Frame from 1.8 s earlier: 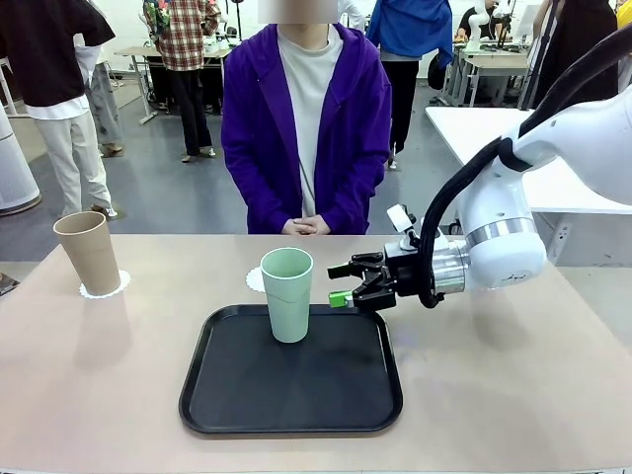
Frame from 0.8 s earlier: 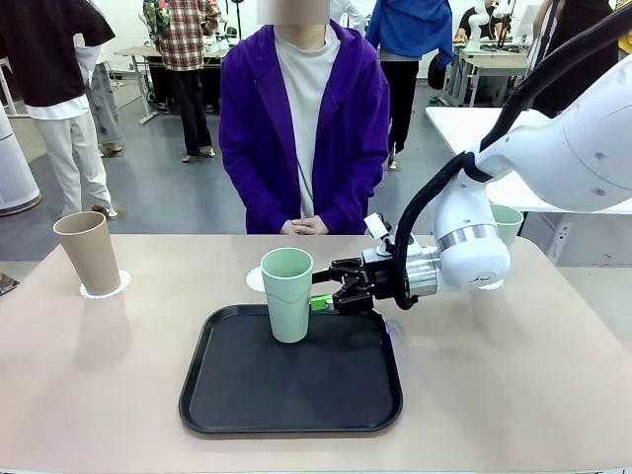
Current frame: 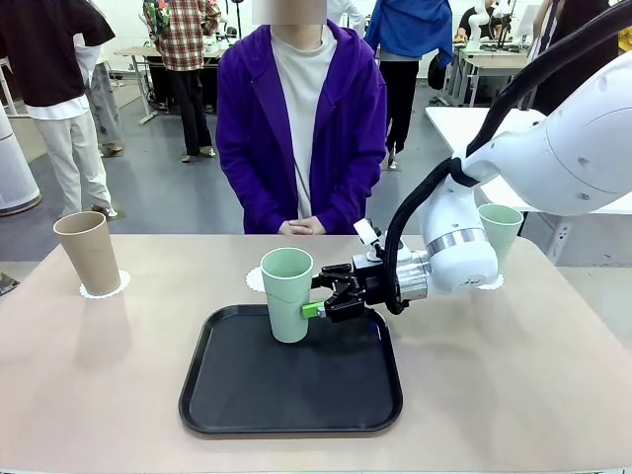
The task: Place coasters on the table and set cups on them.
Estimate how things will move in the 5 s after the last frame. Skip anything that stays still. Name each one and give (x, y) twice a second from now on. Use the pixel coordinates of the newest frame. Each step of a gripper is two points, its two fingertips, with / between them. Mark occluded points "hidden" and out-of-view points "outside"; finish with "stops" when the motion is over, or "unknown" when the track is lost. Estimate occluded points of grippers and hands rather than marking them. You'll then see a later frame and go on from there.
light green cup: (287, 293) (286, 293) (285, 292) (284, 289) (278, 237) (276, 222) (274, 209) (274, 202) (263, 195) (262, 198) (263, 208)
robot's right gripper: (301, 287)/(303, 310) (288, 298)/(292, 322) (271, 300)/(273, 312) (274, 291)/(277, 313) (268, 242)/(269, 263) (264, 212)/(261, 233) (267, 215)/(264, 235) (268, 207)/(266, 222) (254, 200)/(253, 214) (254, 202)/(252, 216) (258, 215)/(259, 232)

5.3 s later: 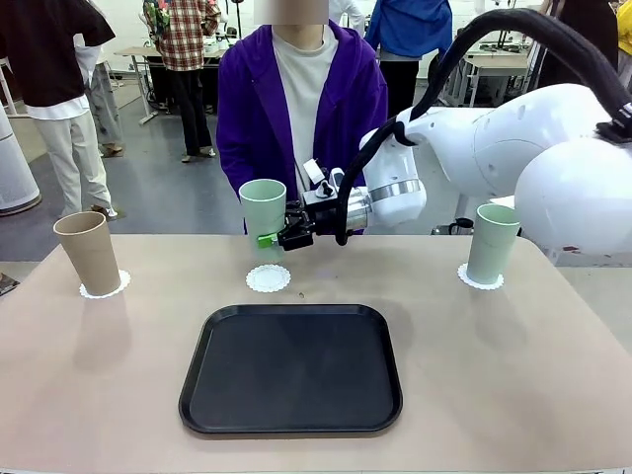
light green cup: (265, 219) (263, 230) (262, 239) (264, 241) (264, 244) stops
robot's right gripper: (256, 223)/(258, 241) (254, 233)/(257, 252) (252, 242)/(256, 260) (255, 242)/(258, 258) (254, 247)/(258, 263) (255, 247)/(260, 265) (259, 254)/(265, 272) (271, 249)/(276, 267) (293, 247)/(296, 262) (321, 225)/(309, 227) (345, 213)/(317, 219)

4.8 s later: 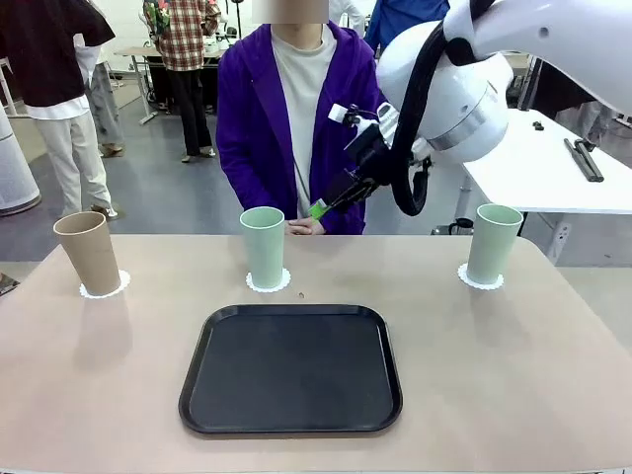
robot's right gripper: (337, 211)/(314, 214) (350, 217)/(318, 226) (349, 215)/(318, 223) (349, 215)/(318, 223) (349, 215)/(318, 223) (430, 223)/(390, 227) (547, 229)/(500, 221) (549, 228)/(503, 220) (521, 232)/(509, 202) (562, 265)/(568, 220) (591, 266)/(604, 220)

